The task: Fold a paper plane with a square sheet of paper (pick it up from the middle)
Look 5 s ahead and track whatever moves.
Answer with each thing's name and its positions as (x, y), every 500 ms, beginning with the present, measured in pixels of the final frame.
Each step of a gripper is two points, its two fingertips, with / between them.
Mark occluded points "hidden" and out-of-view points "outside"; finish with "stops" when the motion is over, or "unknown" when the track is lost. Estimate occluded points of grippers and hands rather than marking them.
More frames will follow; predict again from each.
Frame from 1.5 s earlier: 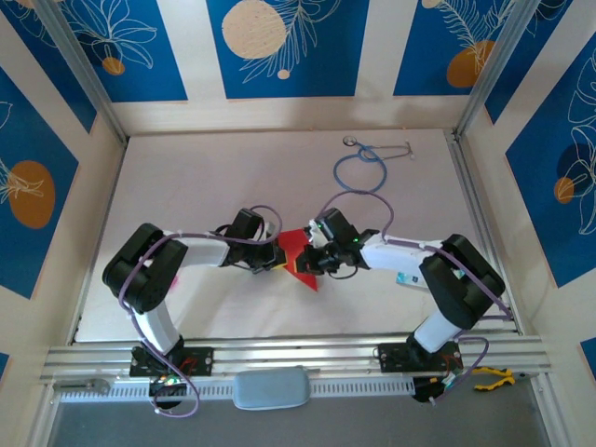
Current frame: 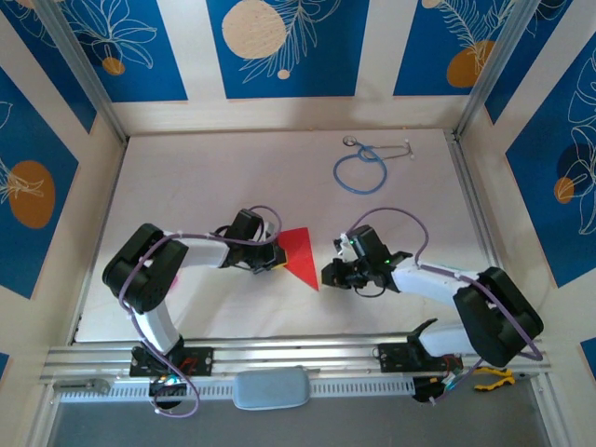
red folded paper: (297, 254) (297, 254) (297, 254) (297, 253) (298, 254) (298, 254) (299, 254) (300, 255) (296, 253) (288, 249) (286, 248)
robot's left gripper: (286, 263)/(286, 262) (282, 262)/(286, 260) (273, 255)/(280, 252) (270, 257)/(277, 253) (272, 254)/(280, 248) (275, 257)/(282, 250) (277, 257)/(282, 253) (281, 253)/(282, 252) (281, 252)/(281, 252) (272, 244)/(272, 244) (267, 243)/(267, 242)
robot's right gripper: (322, 279)/(324, 279) (317, 259)/(325, 262) (311, 260)/(317, 261) (312, 259)/(313, 259) (310, 257)/(310, 257) (312, 256)/(312, 256) (312, 256)/(312, 256) (312, 257)/(312, 257) (314, 259)/(317, 260) (313, 259)/(323, 259) (303, 259)/(316, 251)

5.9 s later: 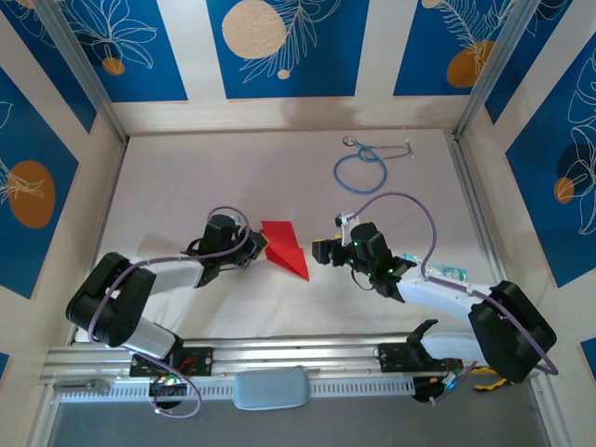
robot's right gripper: (316, 242)/(337, 236) (304, 260)/(321, 246) (300, 268)/(309, 256) (290, 268)/(297, 257) (292, 264)/(296, 259) stops

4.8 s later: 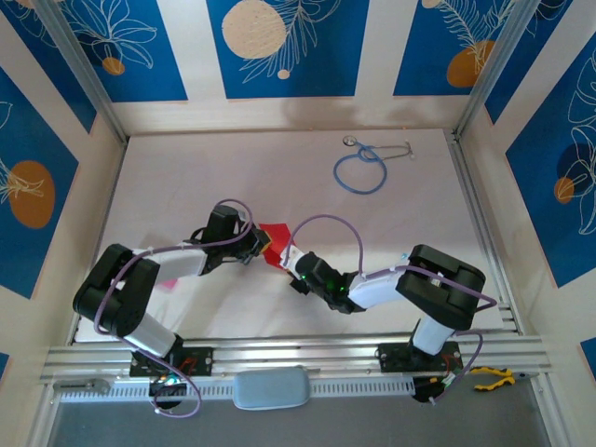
robot's left gripper: (269, 241)/(270, 241) (268, 242)/(271, 239) (261, 243)/(268, 234) (257, 241)/(263, 234) (268, 245)/(271, 241) (273, 244)/(275, 241) (275, 246)/(277, 245) (276, 254)/(277, 254) stops

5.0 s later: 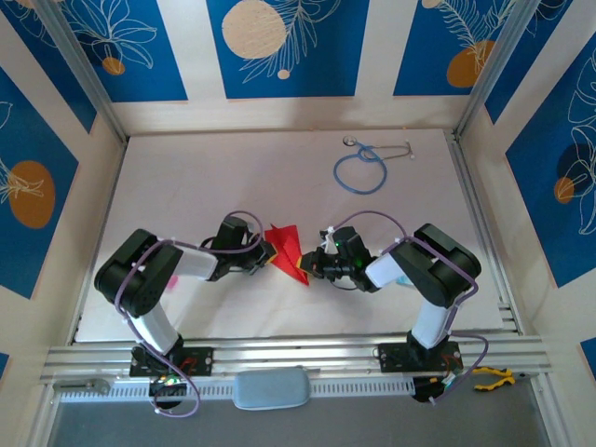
robot's left gripper: (276, 254)/(276, 254) (276, 254)/(276, 254) (275, 255)/(275, 255) (275, 253)/(276, 252) (289, 245)/(290, 245) (292, 246)/(292, 246) stops
robot's right gripper: (298, 264)/(299, 264) (299, 264)/(299, 264) (299, 264)/(299, 264) (299, 264)/(299, 264) (299, 264)/(299, 264) (299, 263)/(299, 263) (299, 263)/(299, 263) (299, 263)/(299, 263) (301, 266)/(304, 267) (301, 270)/(305, 271) (304, 272)/(306, 273)

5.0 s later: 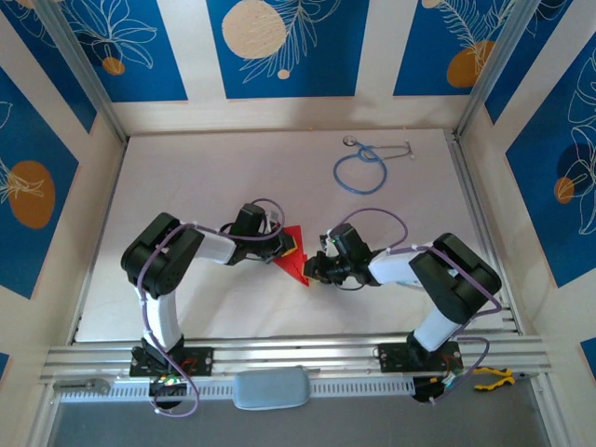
robot's right gripper: (304, 272)/(306, 273) (306, 276)/(307, 276) (306, 277)/(308, 278) (307, 279)/(309, 280) (308, 281)/(309, 282) (308, 282)/(310, 283) (309, 272)/(311, 273) (295, 268)/(295, 268) (299, 277)/(299, 277) (306, 286)/(306, 286) (312, 289)/(312, 289)

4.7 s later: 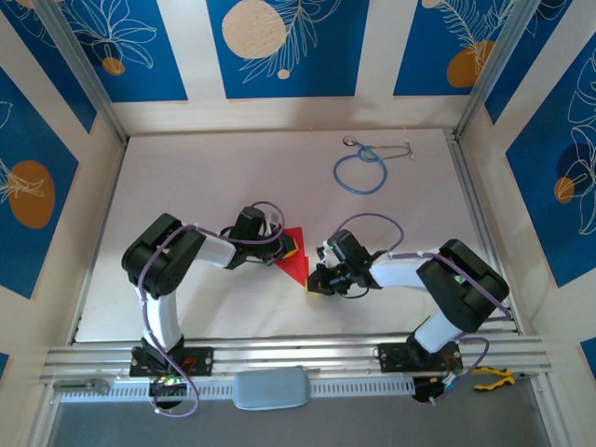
robot's left gripper: (297, 249)/(297, 248) (297, 249)/(297, 249) (296, 249)/(296, 249) (295, 250)/(295, 249) (295, 250)/(295, 249) (294, 251)/(294, 250) (293, 251)/(294, 251) (293, 251)/(294, 251) (295, 252)/(296, 252) (293, 256)/(293, 256) (283, 246)/(283, 246)
robot's right gripper: (308, 289)/(308, 289) (308, 275)/(308, 275) (304, 267)/(304, 267) (304, 264)/(304, 264) (299, 261)/(299, 261) (302, 267)/(302, 267) (294, 261)/(294, 261) (297, 269)/(297, 269) stops

